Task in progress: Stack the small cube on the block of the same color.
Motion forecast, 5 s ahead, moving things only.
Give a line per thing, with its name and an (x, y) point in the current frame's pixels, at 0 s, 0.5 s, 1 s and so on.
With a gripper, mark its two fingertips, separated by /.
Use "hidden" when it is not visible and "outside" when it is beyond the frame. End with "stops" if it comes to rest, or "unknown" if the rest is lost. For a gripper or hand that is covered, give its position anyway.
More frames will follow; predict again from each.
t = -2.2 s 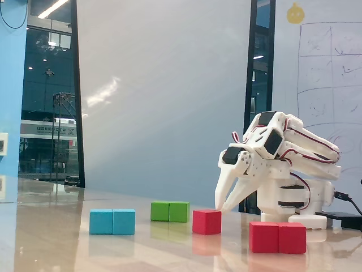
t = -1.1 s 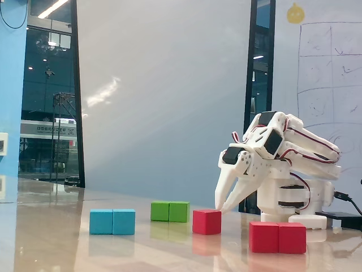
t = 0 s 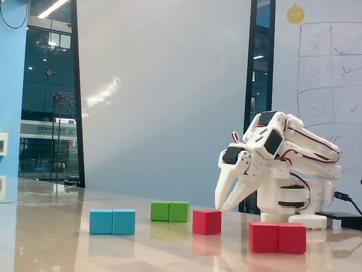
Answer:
small red cube: (207, 222) (207, 222) (207, 222) (207, 222) (207, 222) (207, 222) (207, 222) (207, 222) (207, 222) (209, 222) (214, 213)
gripper: (221, 213)/(221, 213) (214, 168)/(214, 168) (185, 153)/(185, 153) (206, 171)/(206, 171) (219, 182)/(215, 182) (218, 196)/(199, 200) (219, 211)/(200, 215) (219, 221)/(199, 224) (215, 224)/(194, 226) (215, 225)/(203, 227) (214, 224)/(202, 225)

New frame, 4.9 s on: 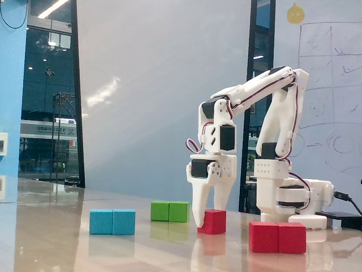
small red cube: (212, 222) (221, 177) (243, 141) (287, 158) (287, 185) (276, 197) (269, 202) (261, 210) stops
gripper: (215, 225)/(203, 227) (208, 194)/(196, 191) (241, 149)/(238, 139) (289, 164)/(295, 156) (289, 196)/(295, 192) (267, 204)/(271, 201) (267, 204)/(271, 201) (267, 204)/(271, 200) (267, 204)/(271, 199) (244, 171)/(243, 160) (192, 147)/(181, 132)

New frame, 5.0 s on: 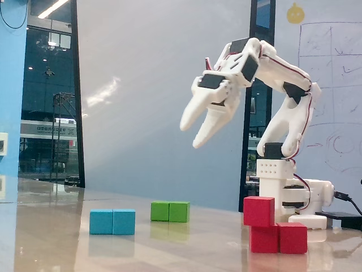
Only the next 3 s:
gripper: (194, 147)/(184, 132) (192, 165)/(187, 160) (200, 171)/(200, 171) (208, 194)/(208, 194) (210, 201)/(210, 201) (219, 208)/(219, 208) (219, 208)/(219, 208)

